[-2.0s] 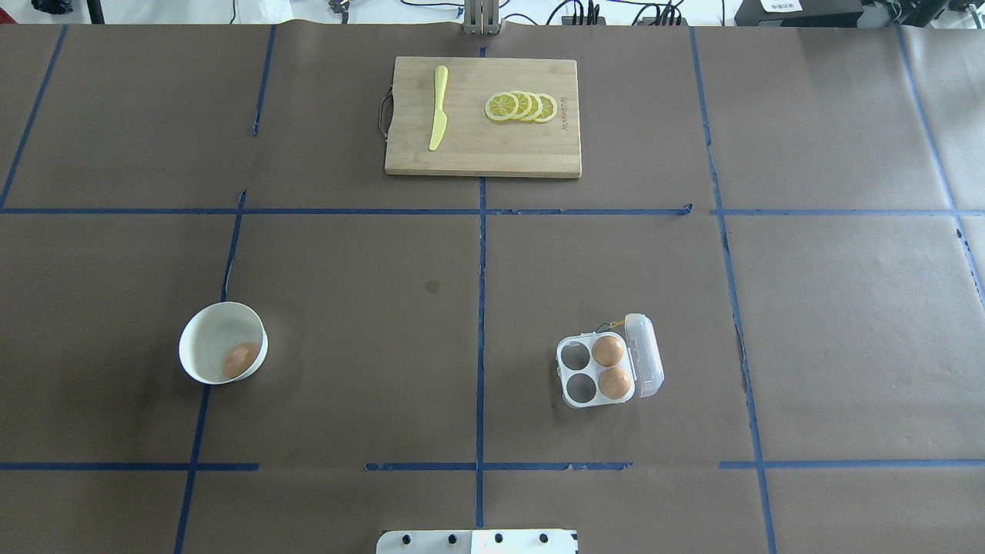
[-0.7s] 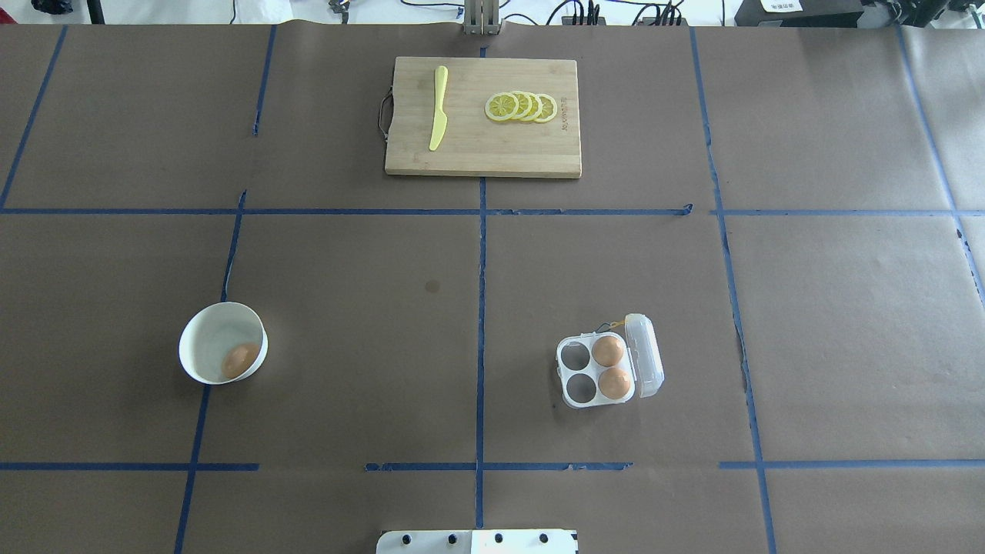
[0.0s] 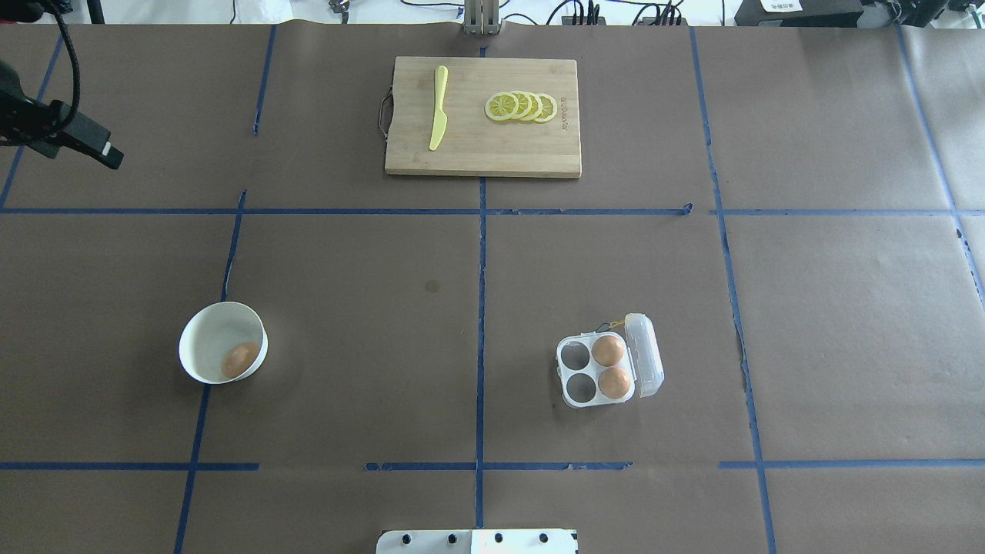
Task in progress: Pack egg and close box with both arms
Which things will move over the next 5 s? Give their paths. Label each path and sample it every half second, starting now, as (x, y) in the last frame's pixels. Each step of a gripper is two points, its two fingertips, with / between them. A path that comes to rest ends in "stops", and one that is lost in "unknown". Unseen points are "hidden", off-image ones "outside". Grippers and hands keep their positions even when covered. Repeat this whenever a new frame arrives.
brown egg: (240, 360) (240, 360) (240, 360) (240, 360) (240, 360) (240, 360) (239, 361) (235, 363) (230, 366) (226, 369) (226, 377)
robot's left gripper: (57, 151)/(115, 162) (116, 247)/(179, 244) (159, 312)/(217, 305) (178, 333)/(234, 327) (186, 340)/(239, 335) (195, 341)/(244, 336) (198, 348)/(246, 344) (202, 357)/(250, 354) (204, 359)/(252, 357) (204, 361)/(251, 358) (204, 368)/(251, 365)

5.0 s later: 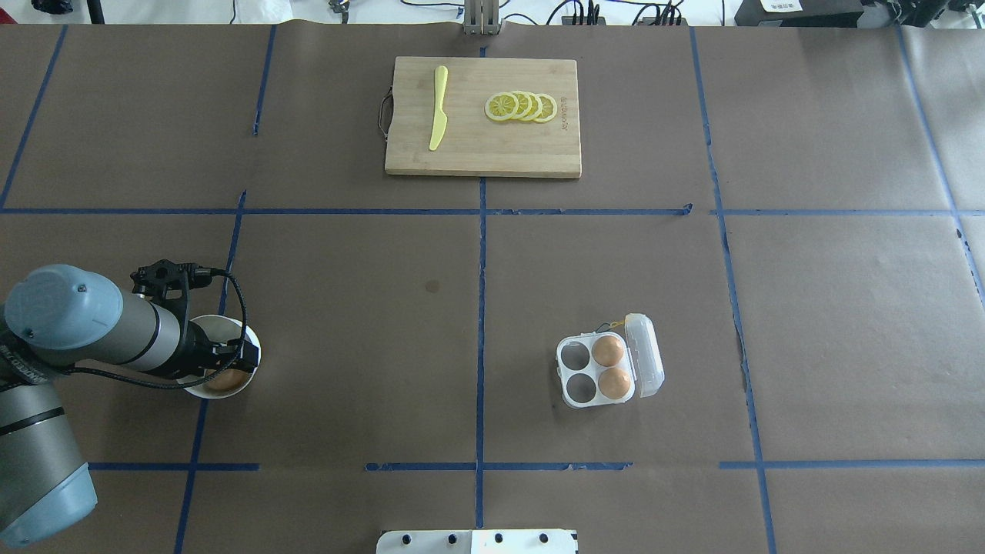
brown egg: (226, 377) (226, 378) (225, 376) (231, 364) (272, 294) (351, 267) (472, 310) (551, 338) (581, 348) stops
robot's left gripper: (205, 369)/(251, 365) (210, 374)/(250, 371) (210, 370)/(250, 367) (214, 358)/(256, 354) (247, 288)/(292, 280) (332, 262)/(375, 248) (461, 314)/(498, 293) (552, 344)/(586, 326) (565, 345)/(600, 328) (567, 344)/(602, 328) (560, 338)/(611, 317)

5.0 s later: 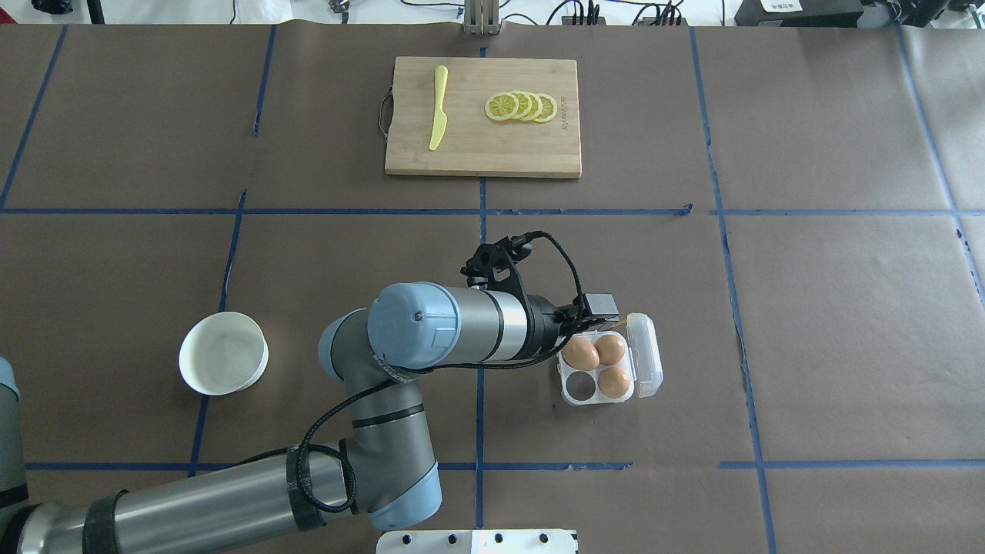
robot's left gripper: (560, 337)/(611, 315) (524, 313)/(578, 290) (440, 269)/(500, 250) (345, 198)/(411, 182) (239, 140)/(312, 130) (151, 93)/(227, 91) (113, 85)/(191, 87) (100, 97)/(177, 101) (51, 120)/(125, 135) outside outside
robot's right gripper: outside outside (948, 205)/outside (796, 259)/(844, 272) (726, 311)/(769, 325) (703, 367)/(711, 369) (636, 381)/(636, 381) (510, 348)/(511, 348) (488, 293)/(523, 299) (577, 208)/(640, 211) (772, 171)/(834, 153)

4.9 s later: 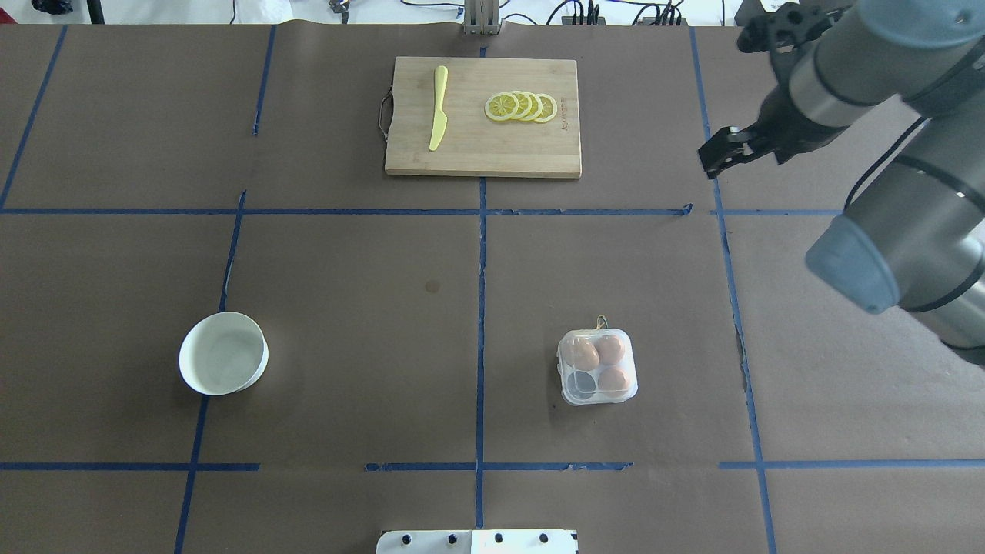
robot's right gripper: (723, 174)/(786, 159) (908, 195)/(967, 175) outside outside outside outside outside outside outside stops

